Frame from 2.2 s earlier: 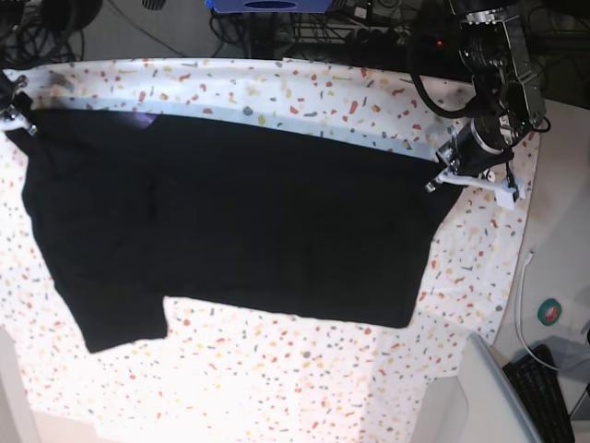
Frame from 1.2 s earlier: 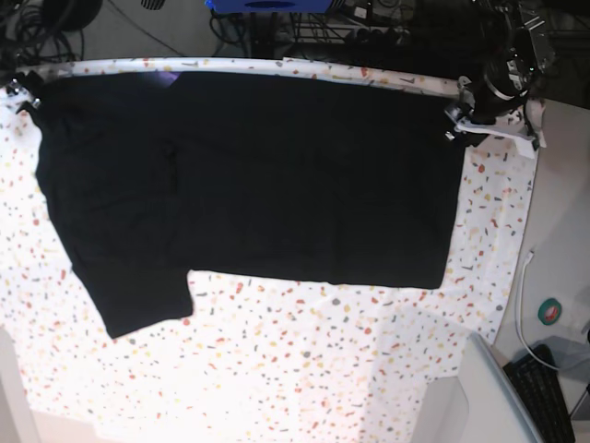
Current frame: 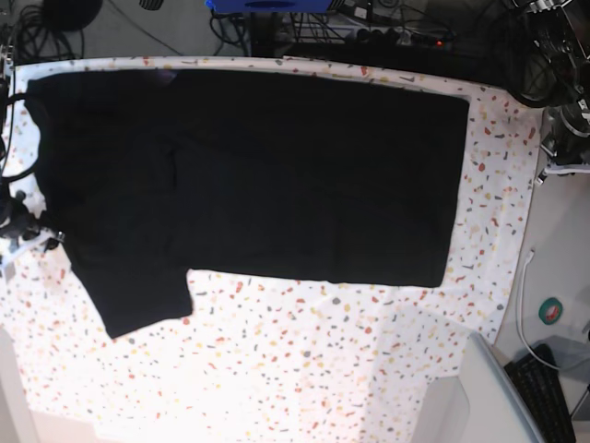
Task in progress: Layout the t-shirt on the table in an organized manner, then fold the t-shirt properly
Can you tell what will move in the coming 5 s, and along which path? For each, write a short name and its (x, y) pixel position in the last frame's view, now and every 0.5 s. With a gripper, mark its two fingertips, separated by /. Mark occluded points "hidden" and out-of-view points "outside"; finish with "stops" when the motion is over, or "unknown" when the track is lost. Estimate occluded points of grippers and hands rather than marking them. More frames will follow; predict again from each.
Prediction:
black t-shirt: (237, 183) (237, 183) (237, 182) (239, 181) (244, 180) (244, 180) (244, 180) (244, 180) (244, 180) (247, 174) (246, 168)
robot's left gripper: (558, 172)/(558, 173) (535, 185)/(535, 185) (508, 179)/(508, 179) (510, 195)/(509, 195) (516, 193)/(501, 191) (523, 183)/(521, 183) (521, 186)/(519, 186) (472, 259)/(441, 260) (446, 264)/(414, 267) (427, 243)/(426, 243) (448, 204)/(446, 204)
robot's right gripper: (51, 248)/(33, 239) (61, 238)/(40, 228) (63, 237)/(61, 236) (69, 206)/(67, 205) (76, 226)/(52, 207) (83, 256)/(59, 240) (88, 249)/(87, 249) (88, 260)/(88, 259) (87, 259)/(87, 258) (81, 250)/(81, 250) (81, 245)/(80, 245)

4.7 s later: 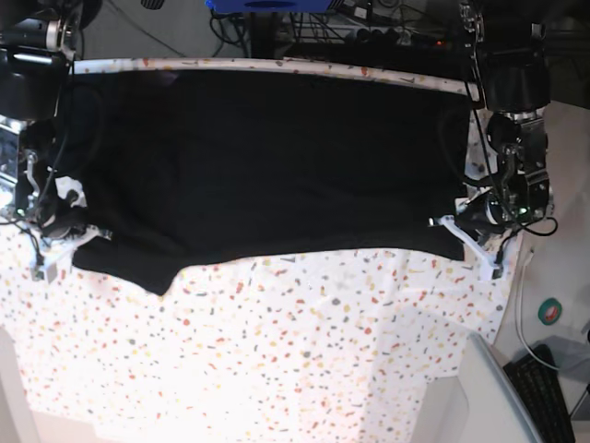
black t-shirt: (248, 171) (245, 167) (247, 167) (251, 168) (252, 169) (251, 172) (248, 182) (245, 193) (247, 185) (252, 178) (255, 175)
robot's left gripper: (455, 234)/(454, 234) (456, 201)/(442, 203) (503, 213)/(475, 224) (475, 260)/(447, 270) (472, 255)/(445, 266) (441, 268)/(440, 268) (445, 316)/(444, 316) (446, 307)/(445, 307) (463, 278)/(462, 278) (452, 300)/(451, 300) (452, 288)/(450, 288)
robot's right gripper: (81, 245)/(81, 244) (81, 245)/(81, 245) (82, 245)/(81, 244) (82, 245)/(81, 245) (82, 245)/(81, 244) (76, 256)/(75, 256) (74, 301)/(73, 301) (71, 309)/(70, 309) (59, 264)/(59, 264) (71, 242)/(70, 242) (59, 224)/(58, 224)

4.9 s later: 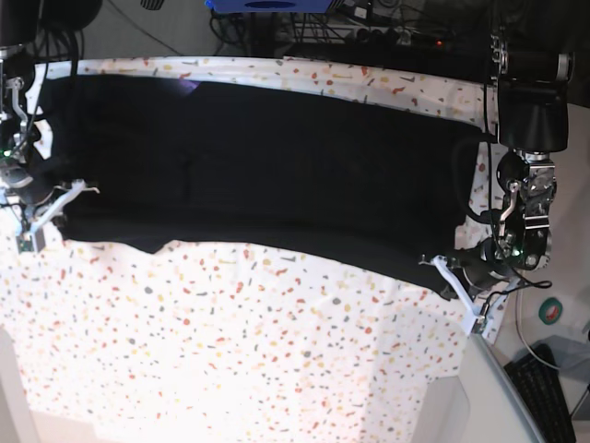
black t-shirt: (255, 176) (255, 171) (253, 160) (253, 153) (252, 147) (251, 143) (251, 143) (250, 148) stops
robot's left gripper: (449, 294)/(448, 293) (450, 278)/(449, 277) (457, 250)/(456, 249) (458, 216)/(457, 215) (456, 185)/(455, 184) (470, 186)/(455, 175) (456, 136)/(456, 136) (439, 119)/(439, 119) (516, 152)/(516, 151) (550, 106)/(550, 106) (548, 100)/(548, 100)
robot's right gripper: (65, 228)/(65, 228) (69, 198)/(68, 198) (71, 172)/(70, 172) (72, 149)/(71, 149) (72, 144)/(71, 143) (66, 150)/(43, 145) (74, 195)/(74, 195) (57, 190)/(57, 190) (124, 192)/(124, 192) (283, 185)/(267, 202) (297, 174)/(285, 190)

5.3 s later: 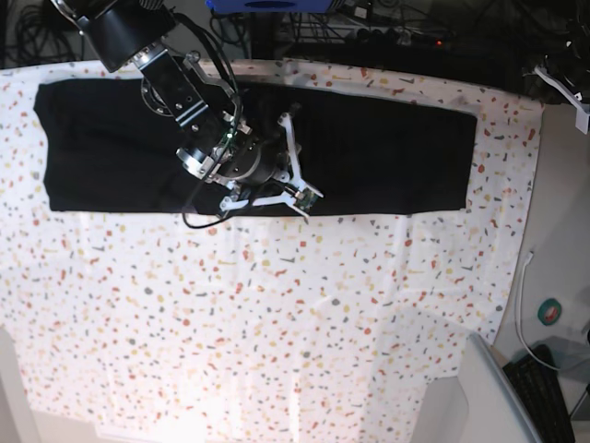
black t-shirt: (250, 150) (250, 150) (250, 150) (254, 148) (255, 148) (255, 148) (235, 186) (222, 183) (222, 183) (222, 183) (261, 184)
robot's left gripper: (548, 100)/(548, 100) (549, 103)/(549, 103) (549, 104)/(549, 104) (550, 105)/(550, 105) (555, 117)/(555, 117) (459, 143)/(459, 143) (438, 169)/(438, 169) (512, 173)/(511, 173) (485, 198)/(445, 194) (432, 201)/(394, 198) (452, 202)/(449, 202)
robot's right gripper: (293, 175)/(281, 190) (267, 190)/(245, 211) (258, 182)/(243, 197) (268, 170)/(268, 171) (269, 141)/(254, 155) (113, 169)/(113, 169) (80, 197)/(80, 197) (56, 224)/(56, 224) (89, 207)/(58, 208) (89, 198)/(58, 199) (92, 180)/(62, 181)

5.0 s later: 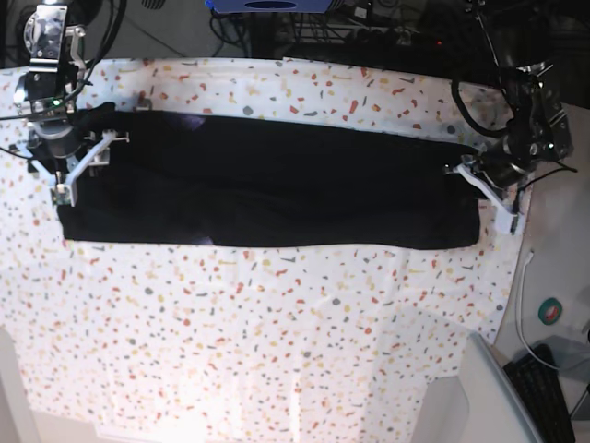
black t-shirt: (261, 184) (253, 186) (235, 185) (232, 185) stops
robot's left gripper: (452, 202)/(449, 202) (385, 211)/(381, 210) (295, 203)/(291, 202) (290, 204)/(287, 203) (294, 207)/(276, 200) (230, 198)/(206, 183) (461, 197)/(460, 197) (464, 181)/(464, 181) (462, 183)/(462, 183) (456, 182)/(456, 182) (457, 182)/(457, 182)
robot's right gripper: (92, 180)/(62, 181) (94, 180)/(63, 181) (93, 180)/(63, 181) (93, 180)/(63, 181) (93, 180)/(63, 181) (92, 182)/(62, 183) (67, 187)/(45, 180) (81, 179)/(57, 169) (48, 204)/(46, 204) (97, 207)/(69, 203) (108, 209)/(73, 202)

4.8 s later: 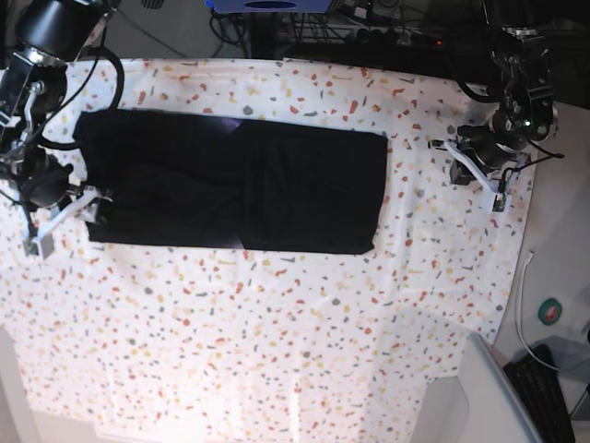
black t-shirt: (230, 185) (230, 185) (230, 185) (230, 185) (230, 185) (227, 185) (222, 185) (215, 187) (233, 187) (249, 187) (252, 187)
robot's left gripper: (455, 182)/(455, 182) (456, 182)/(456, 182) (454, 180)/(454, 180) (418, 186)/(418, 186) (384, 191)/(384, 191) (384, 190)/(384, 190) (349, 188)/(348, 188) (306, 183)/(306, 183) (310, 183)/(310, 183) (316, 181)/(316, 181) (350, 181)/(350, 181)
robot's right gripper: (101, 222)/(70, 214) (106, 194)/(74, 185) (115, 196)/(85, 184) (122, 193)/(95, 179) (126, 192)/(100, 177) (130, 192)/(104, 177) (92, 190)/(90, 188) (123, 205)/(119, 206) (203, 203)/(199, 204) (243, 204)/(239, 205) (255, 197)/(251, 198)

